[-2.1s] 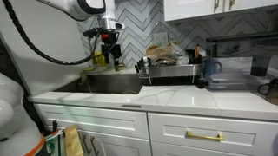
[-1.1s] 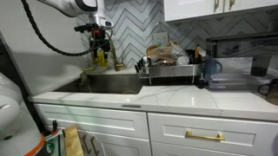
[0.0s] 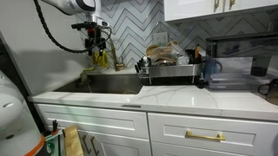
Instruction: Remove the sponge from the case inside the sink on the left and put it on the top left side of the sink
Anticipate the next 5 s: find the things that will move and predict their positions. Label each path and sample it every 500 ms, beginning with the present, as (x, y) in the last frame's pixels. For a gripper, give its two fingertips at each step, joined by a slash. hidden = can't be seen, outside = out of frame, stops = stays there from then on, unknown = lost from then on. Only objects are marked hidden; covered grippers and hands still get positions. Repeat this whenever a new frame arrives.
gripper: (101, 56)/(91, 56) (98, 59)/(87, 57) (98, 60)/(88, 57) (91, 63)/(81, 59) (86, 65)/(77, 60) (86, 64)/(78, 60) (79, 67)/(71, 63) (82, 71)/(73, 69) (85, 71)/(76, 69) (86, 71)/(77, 70) (88, 72)/(79, 71)

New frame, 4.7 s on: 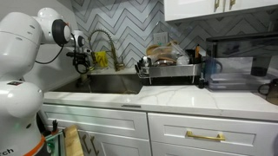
green sponge: (84, 78) (84, 78) (84, 78) (84, 78) (84, 78) (84, 78) (84, 78) (83, 76) (76, 75) (73, 74) (75, 73)
gripper: (87, 71)/(78, 70) (88, 72)/(79, 71) (89, 71)/(80, 70) (88, 73)/(79, 71) (86, 75)/(80, 73) (87, 75)/(81, 73) (86, 74)/(84, 74) (85, 73)/(84, 73) (78, 69)/(77, 68) (74, 67)/(73, 67) (75, 67)/(74, 67)

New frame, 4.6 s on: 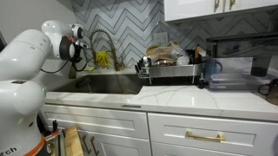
green sponge: (73, 74) (75, 72) (78, 71) (80, 69) (85, 65) (89, 66) (92, 67) stops
gripper: (75, 67)/(74, 67) (75, 67)/(74, 67) (75, 67)/(74, 67) (81, 63)/(80, 63) (85, 60)/(84, 60) (87, 60)/(86, 59) (90, 63)/(86, 61) (88, 63)/(81, 59) (85, 63)/(79, 61) (79, 59)/(74, 59) (79, 54)/(74, 56)

